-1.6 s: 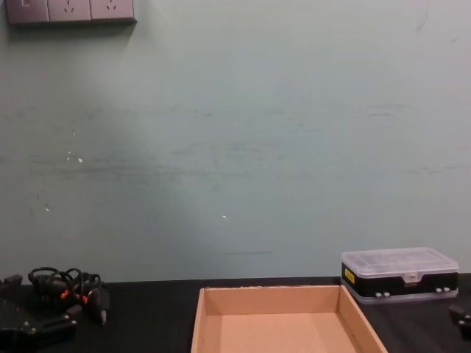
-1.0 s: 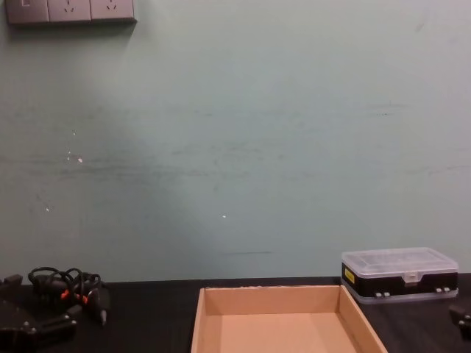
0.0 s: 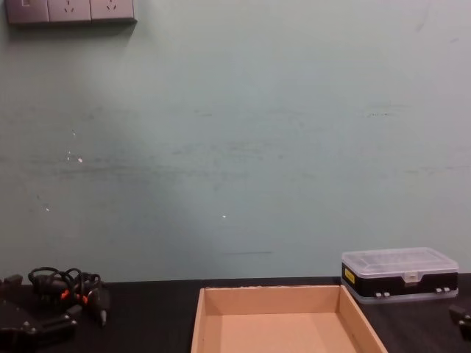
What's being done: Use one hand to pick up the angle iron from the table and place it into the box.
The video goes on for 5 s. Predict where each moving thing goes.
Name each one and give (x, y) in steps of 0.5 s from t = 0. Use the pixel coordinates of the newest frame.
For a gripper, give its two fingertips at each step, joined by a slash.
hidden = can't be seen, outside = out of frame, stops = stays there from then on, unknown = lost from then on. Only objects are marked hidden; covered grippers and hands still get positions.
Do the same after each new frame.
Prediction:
robot's right gripper: (456, 314)/outside (459, 313)/outside outside outside outside outside outside outside outside outside outside

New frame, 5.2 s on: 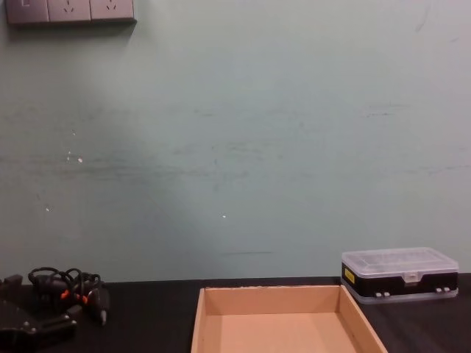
silver angle iron bracket: hidden hidden hidden (360, 289) (341, 306) (325, 322) (314, 335) (308, 341) stops
robot's right gripper: outside outside (430, 352)/(432, 347) (364, 296)/(367, 293) (339, 308)/(342, 305) (332, 333)/(334, 330) (328, 341)/(334, 334) (322, 337)/(344, 316) (325, 325)/(362, 293) (351, 304)/(382, 265) (383, 339)/(386, 273)

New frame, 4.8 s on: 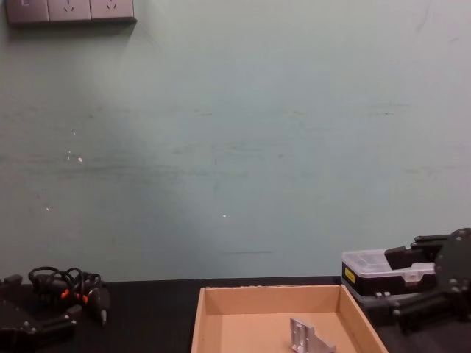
silver angle iron bracket: hidden hidden hidden hidden hidden hidden hidden hidden hidden (291, 297) (268, 309)
robot's right gripper: (372, 314)/(390, 261) outside/(375, 332) outside outside outside outside outside outside (321, 350)/(321, 341) (283, 288)/(286, 284) (258, 307)/(262, 303)

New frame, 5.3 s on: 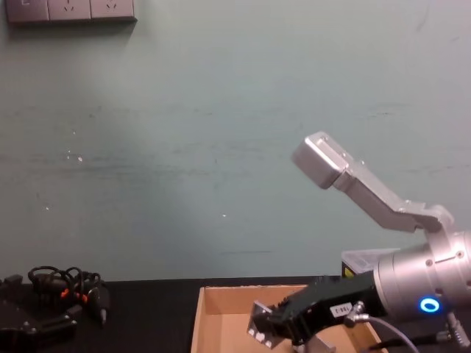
silver angle iron bracket: (266, 325) (264, 342) (262, 352) stops
robot's right gripper: (259, 323)/(262, 319) (257, 342)/(265, 331) (254, 344)/(278, 315) (266, 322)/(301, 287) (288, 295)/(328, 261) (260, 311)/(303, 269) outside/(251, 320) outside outside outside outside

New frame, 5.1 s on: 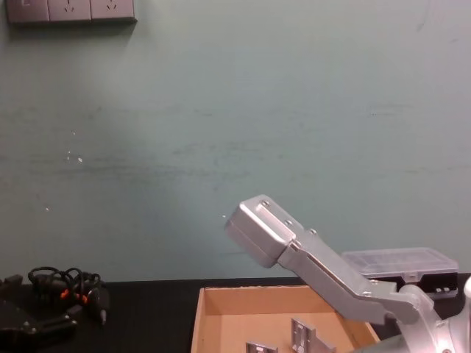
silver angle iron bracket: hidden hidden hidden (244, 327) (298, 281) (308, 275) (278, 286) (257, 299) (253, 314) (252, 328) (252, 340)
robot's right gripper: outside outside outside (218, 349)/(223, 344) (295, 266)/(300, 263) (304, 270)/(308, 268) (269, 280)/(274, 277) (245, 298)/(249, 295) (240, 311)/(244, 308) (239, 323)/(244, 319) (233, 319)/(255, 301)

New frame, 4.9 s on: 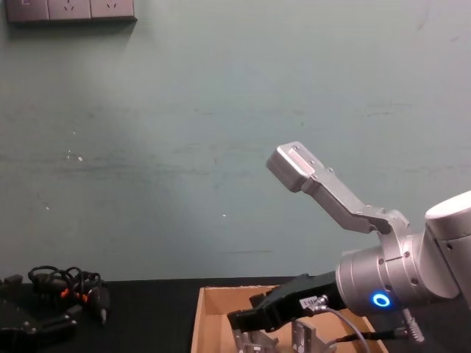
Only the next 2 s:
robot's right gripper: (233, 321)/(252, 306) (240, 287)/(277, 261) (290, 254)/(333, 222) (345, 260)/(391, 222) (358, 265)/(406, 227)

